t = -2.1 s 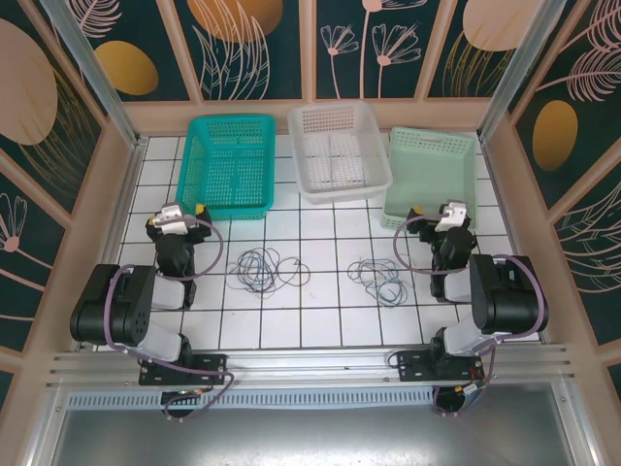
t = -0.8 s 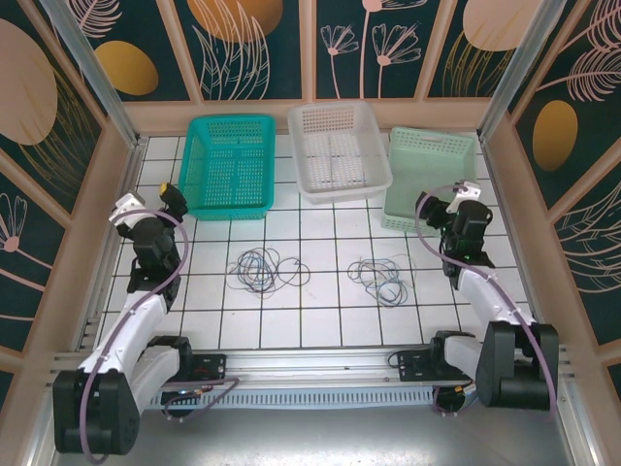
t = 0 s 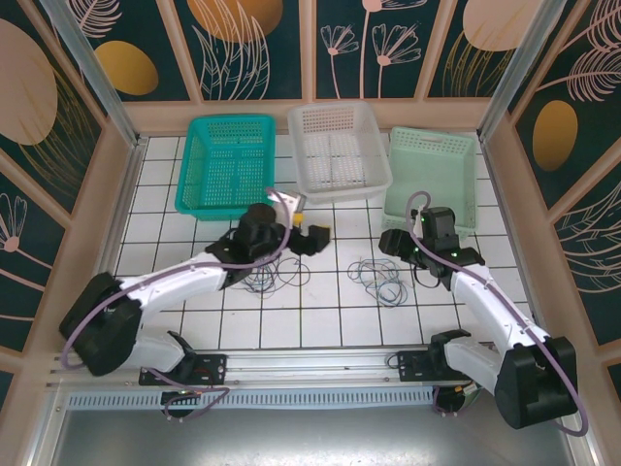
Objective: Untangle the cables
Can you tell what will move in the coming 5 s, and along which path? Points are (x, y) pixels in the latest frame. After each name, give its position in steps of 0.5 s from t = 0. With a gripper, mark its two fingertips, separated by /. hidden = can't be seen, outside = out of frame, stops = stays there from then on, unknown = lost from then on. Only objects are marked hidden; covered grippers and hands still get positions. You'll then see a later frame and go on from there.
white cable: (376, 280) (376, 280) (376, 280) (376, 280) (376, 279) (376, 277) (373, 271) (371, 265) (362, 254) (354, 255) (354, 258)
blue cable: (382, 284) (382, 284) (382, 284) (382, 284) (382, 284) (382, 284) (380, 279) (377, 275) (366, 266) (355, 265) (352, 267)
white cable: (392, 278) (392, 278) (392, 278) (392, 278) (392, 278) (392, 277) (391, 277) (390, 276) (383, 274) (376, 274) (375, 275)
black cable: (376, 279) (376, 279) (376, 279) (376, 279) (376, 279) (376, 278) (376, 275) (375, 273) (367, 270) (358, 269) (355, 270)
robot's left gripper: (303, 217)/(329, 228) (351, 251)/(366, 249) (356, 261)/(369, 253) (358, 267)/(369, 259) (362, 264)/(369, 259) (369, 256)/(370, 256) (367, 250)/(367, 250) (365, 237)/(365, 237) (359, 226)/(359, 226) (358, 233)/(358, 233) (362, 238)/(362, 238)
robot's right gripper: (383, 241)/(402, 247) (388, 233)/(407, 240) (398, 235)/(417, 243) (400, 232)/(420, 241) (398, 240)/(417, 248) (393, 248)/(411, 255) (393, 246)/(411, 253) (384, 251)/(402, 257) (378, 261)/(394, 269) (377, 254)/(394, 261) (360, 260)/(378, 262)

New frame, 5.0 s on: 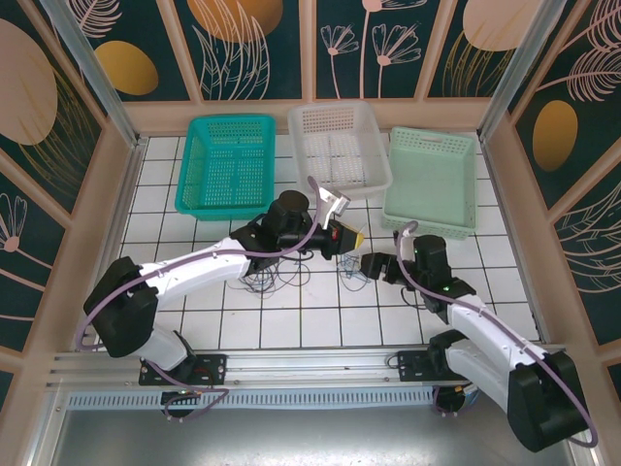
white cable: (354, 258) (354, 256) (352, 249) (349, 237) (348, 237) (346, 238) (346, 238) (347, 241) (349, 242) (348, 240) (341, 234)
blue cable: (352, 267) (351, 266) (350, 264) (352, 262) (349, 261) (347, 261) (344, 260) (345, 261) (346, 262) (346, 260) (345, 256)
white cable: (375, 275) (375, 275) (376, 276) (384, 282) (385, 286) (386, 289) stops
robot's left gripper: (362, 237)/(362, 237) (365, 236)/(365, 236) (360, 220)/(360, 220) (339, 195)/(339, 195) (340, 201)/(340, 201) (347, 206)/(347, 206) (348, 212)/(348, 212) (351, 217)/(351, 217) (353, 221)/(353, 221) (354, 223)/(354, 223) (335, 210)/(335, 210)
robot's right gripper: (360, 260)/(379, 262) (350, 260)/(361, 260) (369, 265)/(369, 265) (389, 271)/(389, 271) (381, 266)/(393, 269) (373, 248)/(396, 251) (366, 237)/(383, 240) (349, 228)/(358, 237) (339, 226)/(345, 240) (334, 222)/(337, 232) (346, 235)/(346, 235)

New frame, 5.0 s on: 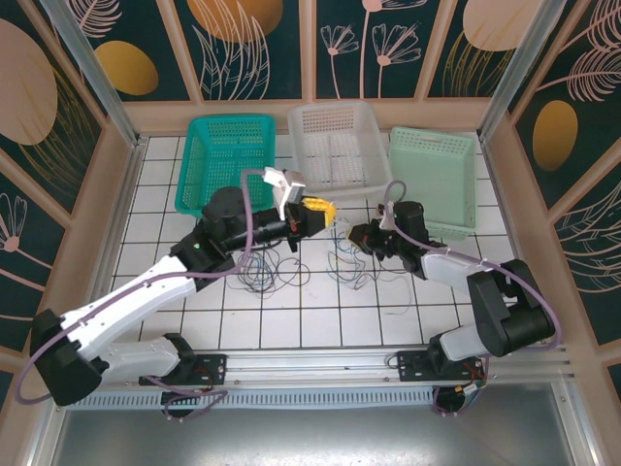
white cable: (341, 234) (289, 218) (264, 191) (197, 154) (181, 134) (244, 143) (223, 156) (236, 170) (231, 185) (235, 188) (235, 188)
blue cable: (345, 256) (348, 262) (351, 266) (352, 266) (352, 266) (350, 266) (349, 268) (349, 267) (351, 262) (355, 239) (357, 196)
black cable: (363, 269) (351, 280) (346, 269) (351, 265) stops
robot's left gripper: (334, 209)/(334, 209) (280, 154)/(280, 154) (243, 123)/(243, 123) (175, 74)/(175, 74) (168, 60)/(168, 60) (203, 69)/(203, 69) (215, 95)/(215, 95) (219, 113)/(219, 113) (220, 156)/(247, 152) (238, 171)/(270, 168) (250, 183)/(282, 183)
robot's right gripper: (347, 235)/(347, 236) (359, 258)/(359, 258) (361, 258)/(361, 258) (363, 261)/(363, 261) (360, 259)/(360, 259) (359, 260)/(359, 260) (357, 263)/(357, 263) (356, 263)/(357, 263) (361, 250)/(361, 250) (358, 219)/(358, 219) (360, 175)/(360, 175)

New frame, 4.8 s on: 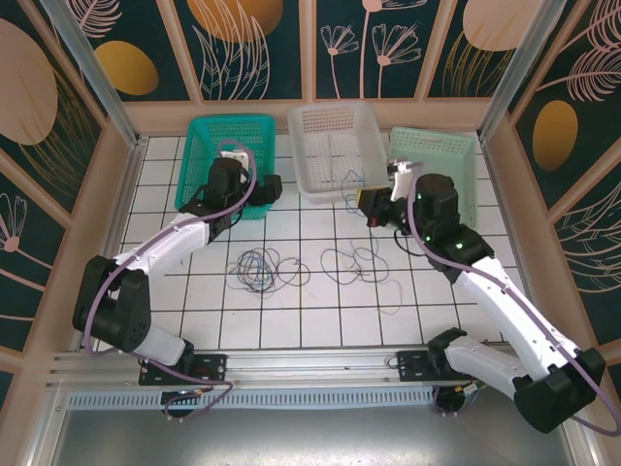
blue cable: (358, 209) (356, 178) (334, 175) (342, 166) (342, 159) (342, 155) (346, 157) stops
robot's left gripper: (243, 181)/(275, 180) (251, 189)/(282, 189) (270, 184)/(295, 186) (286, 190)/(305, 192) (284, 195)/(303, 197) (280, 196)/(301, 198) (285, 205)/(306, 209) (318, 239)/(332, 254) (328, 252)/(337, 272) (335, 251)/(342, 270) (344, 258)/(345, 260)
robot's right gripper: (358, 193)/(358, 193) (360, 152)/(361, 152) (337, 152)/(337, 152) (339, 143)/(339, 142) (346, 123)/(346, 123) (334, 149)/(348, 148) (345, 161)/(370, 158) (375, 202)/(396, 204) (384, 203)/(405, 207) (386, 205)/(407, 209) (385, 208)/(406, 212)

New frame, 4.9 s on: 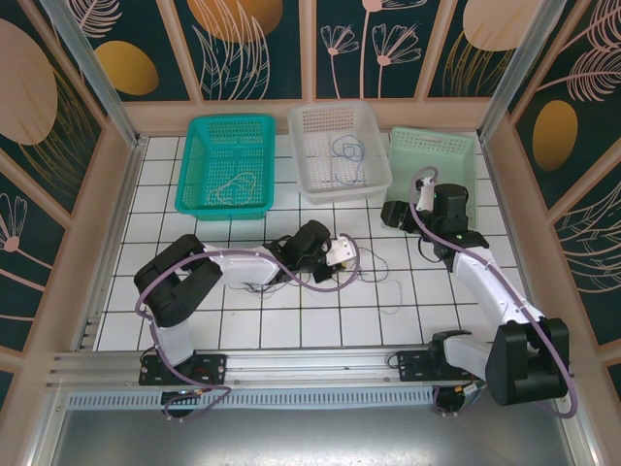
white cable: (382, 293) (379, 275) (370, 256) (361, 237) (354, 224) (349, 216) (344, 208) (336, 193) (325, 179) (275, 155) (232, 148)
black cable: (354, 266) (356, 261) (357, 253) (359, 244) (361, 244) (365, 249) (369, 254) (371, 261) (372, 267) stops
robot's left gripper: (342, 256)/(343, 262) (347, 251)/(347, 251) (345, 224)/(345, 224) (352, 203)/(352, 203) (352, 206)/(352, 206) (361, 203)/(361, 203) (351, 197)/(351, 197) (314, 160)/(314, 160) (314, 174)/(314, 174) (257, 145)/(257, 145) (212, 143)/(212, 143)
robot's right gripper: (385, 207)/(406, 211) (386, 213)/(407, 217) (383, 230)/(402, 234) (385, 229)/(405, 232) (372, 230)/(390, 231) (350, 242)/(367, 243) (356, 243)/(357, 243) (364, 268)/(375, 271) (364, 240)/(383, 245) stops

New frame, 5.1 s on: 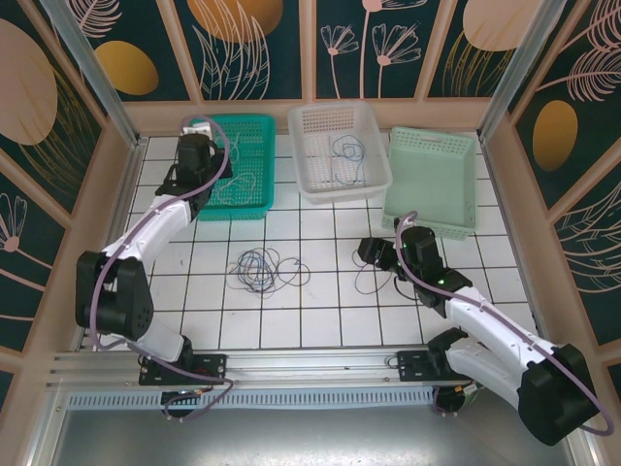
white cable: (227, 156) (233, 185) stops
black cable: (372, 267) (372, 267) (372, 267) (370, 261) (371, 224) (403, 183) (432, 182) (434, 188) (427, 195) (423, 199) (423, 199)
robot's left gripper: (217, 153)/(217, 153) (212, 193)/(242, 186) (223, 185)/(255, 181) (225, 188)/(255, 185) (224, 189)/(254, 186) (224, 190)/(254, 188) (223, 194)/(253, 192) (224, 206)/(253, 202) (228, 215)/(254, 210) (232, 234)/(253, 230) (235, 236)/(253, 232)
robot's right gripper: (362, 243)/(381, 248) (373, 254)/(393, 261) (381, 273)/(400, 281) (384, 280)/(386, 281) (383, 213)/(384, 213) (418, 181)/(419, 181) (455, 181)/(455, 182) (451, 186)/(451, 186) (431, 192)/(437, 195) (408, 188)/(432, 196) (335, 229)/(351, 231)

